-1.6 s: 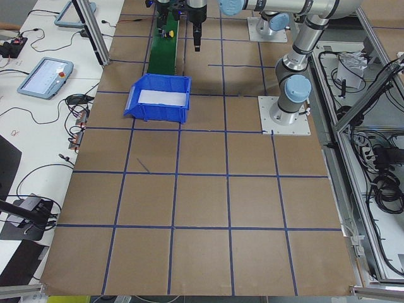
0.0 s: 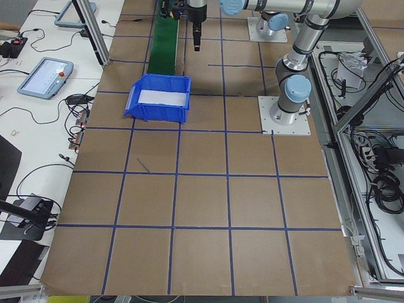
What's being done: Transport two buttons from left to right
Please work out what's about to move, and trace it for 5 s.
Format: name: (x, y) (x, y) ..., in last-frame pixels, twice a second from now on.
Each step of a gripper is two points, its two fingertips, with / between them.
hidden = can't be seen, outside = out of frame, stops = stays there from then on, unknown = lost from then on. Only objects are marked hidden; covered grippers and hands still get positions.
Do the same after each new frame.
robot's right gripper: (165, 18)/(167, 13) outside outside outside outside outside outside outside outside outside outside

